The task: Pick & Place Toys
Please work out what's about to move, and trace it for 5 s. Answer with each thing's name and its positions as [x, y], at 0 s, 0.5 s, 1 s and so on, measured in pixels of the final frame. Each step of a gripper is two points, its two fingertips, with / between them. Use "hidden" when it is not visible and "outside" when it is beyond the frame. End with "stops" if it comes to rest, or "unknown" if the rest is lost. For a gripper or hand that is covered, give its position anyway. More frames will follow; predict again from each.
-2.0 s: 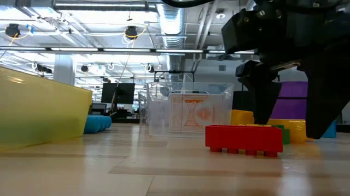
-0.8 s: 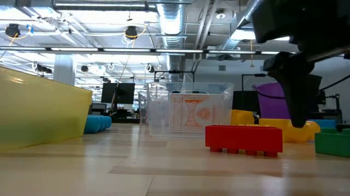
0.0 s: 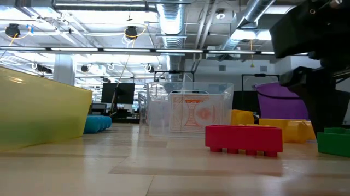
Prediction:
green toy brick: [339, 142] [334, 129] [329, 116] [325, 106] hidden hidden hidden hidden hidden hidden hidden
robot's right gripper: outside/[328, 153] outside/[335, 155] outside/[348, 159] [328, 89]/[307, 99] outside outside outside outside outside outside outside

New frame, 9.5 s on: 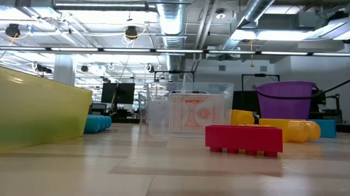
green toy brick: hidden hidden hidden [34, 38] [22, 72] [33, 102] [40, 120] stops
robot's left gripper: outside outside [104, 9]/[95, 2] [51, 54]/[31, 44] [40, 86]/[17, 75] [51, 102]/[27, 95] [69, 92]/[35, 85] outside outside outside outside
robot's right gripper: outside outside outside outside outside outside outside outside outside/[247, 21] [291, 34]/[278, 50] [306, 79]/[278, 83]

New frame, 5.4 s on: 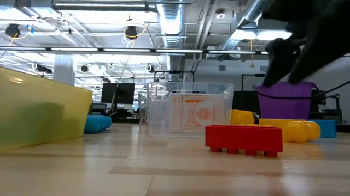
yellow toy block with large round studs: [289, 131] [296, 131] [296, 131] [308, 131] [306, 98] [306, 61] hidden [238, 0] [227, 0] [217, 5] [208, 11]
robot's left gripper: outside outside outside outside outside outside outside outside outside [196, 1]/outside [195, 12]/outside
robot's right gripper: [288, 83]/[265, 87] [301, 144]/[269, 128] [298, 143]/[273, 131] [301, 141]/[279, 133] [292, 110]/[270, 110] [300, 33]/[262, 49] outside outside outside outside [188, 7]/[194, 6]

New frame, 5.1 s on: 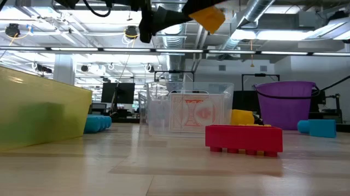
yellow toy block with large round studs: [206, 14] [198, 25] [199, 20] [198, 23] [198, 20] hidden hidden hidden hidden hidden hidden
robot's left gripper: [194, 15]/outside [192, 30]/[200, 1] [194, 23]/[198, 8] [194, 25]/[198, 11] [194, 28]/[197, 14] [169, 31]/[166, 12] outside outside outside outside outside
robot's right gripper: [186, 12]/[192, 9] [178, 23]/[184, 18] [177, 19]/[184, 14] outside outside outside outside stops

